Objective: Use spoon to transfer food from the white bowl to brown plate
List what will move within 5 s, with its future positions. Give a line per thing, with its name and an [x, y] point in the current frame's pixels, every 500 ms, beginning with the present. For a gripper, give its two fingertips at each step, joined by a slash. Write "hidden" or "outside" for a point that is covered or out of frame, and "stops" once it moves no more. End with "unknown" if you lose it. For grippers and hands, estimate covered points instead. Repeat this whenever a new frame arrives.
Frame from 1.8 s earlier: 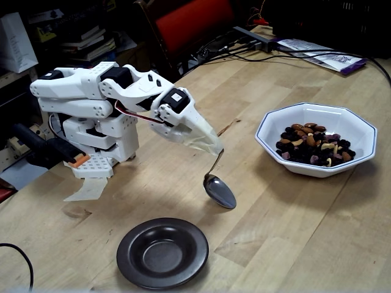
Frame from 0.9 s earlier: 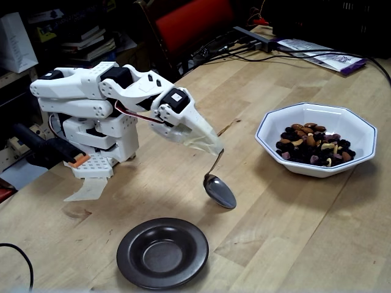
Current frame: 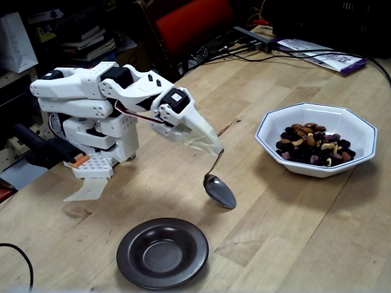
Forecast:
bent metal spoon: [218, 185] [218, 185] [218, 185] [237, 163] [241, 120] [232, 80] [244, 89] [271, 86] [273, 111] [270, 126] [280, 134]
robot gripper: [222, 147]/[219, 154] [222, 147]/[219, 154] [222, 147]/[219, 154] [231, 121]/[227, 129] [225, 74]/[222, 82] [219, 37]/[216, 46] [246, 48]/[242, 55] [274, 44]/[270, 51] [283, 72]/[278, 79] [285, 90]/[280, 96] [294, 100]/[289, 106]

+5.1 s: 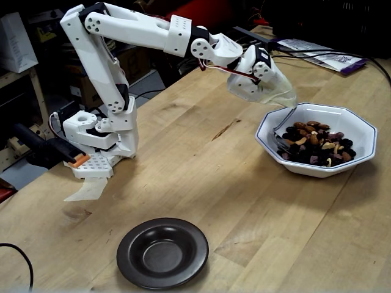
bent metal spoon: [282, 136] [287, 137] [292, 141] [302, 144] [308, 146] [310, 145] [313, 145] [316, 144] [320, 137] [325, 131] [324, 130]
white octagonal bowl: [316, 139] [316, 139] [316, 139] [321, 140] [324, 140] stops
pink and dark dried fruit pieces: [315, 158] [315, 159] [316, 159] [321, 158] [324, 157] [326, 156] [329, 155] [333, 154] [338, 146] [342, 138] [342, 137]
robot gripper: [297, 103]/[291, 108] [301, 103]/[296, 109] [304, 107]/[299, 113] [312, 110]/[307, 116] [316, 111]/[311, 118] [317, 110]/[312, 117] [319, 109]/[315, 116] [321, 107]/[317, 114] [321, 101]/[317, 108] [320, 94]/[317, 102] [315, 92]/[312, 100]

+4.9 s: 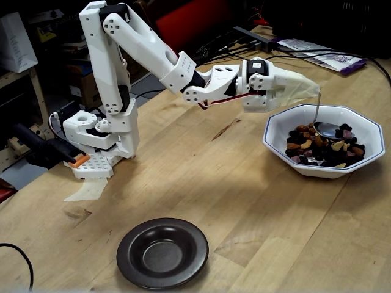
bent metal spoon: [329, 125] [307, 149] [285, 172] [254, 186] [223, 198] [205, 208] [194, 206] [181, 209] [173, 215] [170, 215] [166, 213]
pink and dark dried fruit pieces: [346, 131] [324, 159] [303, 187] [271, 204] [237, 216] [217, 228] [205, 226] [191, 229] [182, 235] [178, 239] [173, 245]
robot gripper: [320, 89]/[316, 96] [299, 106]/[294, 114] [278, 124]/[272, 132] [246, 134]/[240, 142] [215, 143]/[208, 150] [199, 156]/[192, 162] [190, 155]/[182, 161] [179, 159]/[171, 165] [172, 166]/[164, 171] [168, 167]/[161, 172] [165, 167]/[158, 172]

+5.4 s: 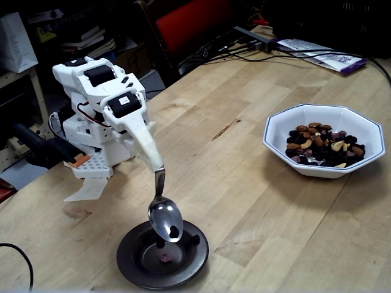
bent metal spoon: [164, 212] [164, 213] [162, 215] [159, 219] [158, 216] [158, 211] [157, 189] [162, 153] [181, 128] [202, 130] [200, 147]
robot gripper: [162, 167]/[155, 172] [163, 168]/[156, 173] [163, 171]/[155, 176] [161, 181]/[153, 185] [160, 178]/[153, 182] [159, 171]/[152, 176] [154, 142]/[147, 147] [151, 101]/[143, 108] [168, 77]/[161, 85] [199, 84]/[193, 91] [203, 104]/[197, 110]

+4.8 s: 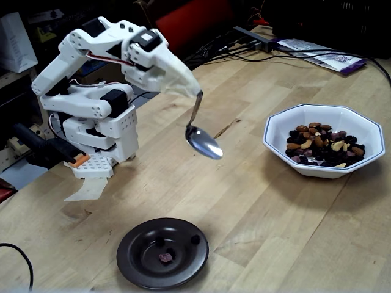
bent metal spoon: [201, 136] [207, 153] [221, 156] [231, 157] [241, 158] stops
robot gripper: [201, 91]/[195, 98] [209, 113]/[203, 119] [219, 116]/[213, 123] [225, 117]/[220, 124] [231, 118]/[227, 126] stops

